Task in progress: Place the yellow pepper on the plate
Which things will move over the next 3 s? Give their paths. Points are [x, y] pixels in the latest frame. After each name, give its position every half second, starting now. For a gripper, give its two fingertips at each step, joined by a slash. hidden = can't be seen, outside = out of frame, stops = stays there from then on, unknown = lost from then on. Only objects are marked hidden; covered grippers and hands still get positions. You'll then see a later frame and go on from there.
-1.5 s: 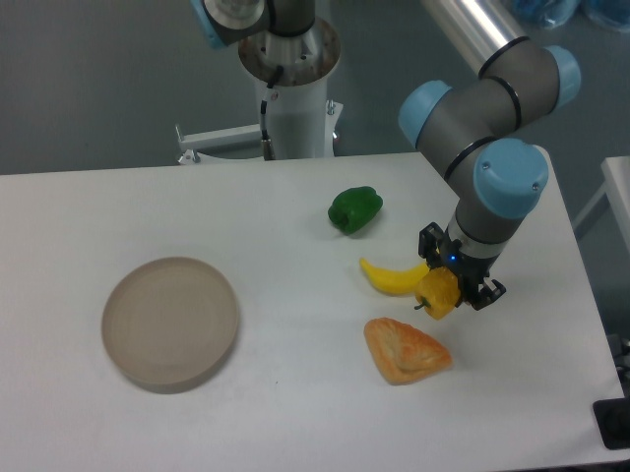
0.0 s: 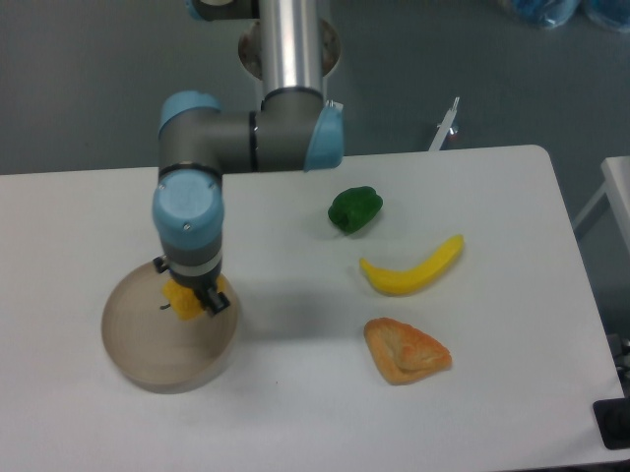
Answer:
yellow bell pepper: [189, 297] [176, 314] [178, 322] stops
gripper: [204, 296]/[196, 284] [186, 338]/[161, 299] [195, 337]/[165, 294] [312, 329]/[269, 291] [435, 306]/[393, 268] [450, 295]/[409, 256] [451, 309]/[410, 270]

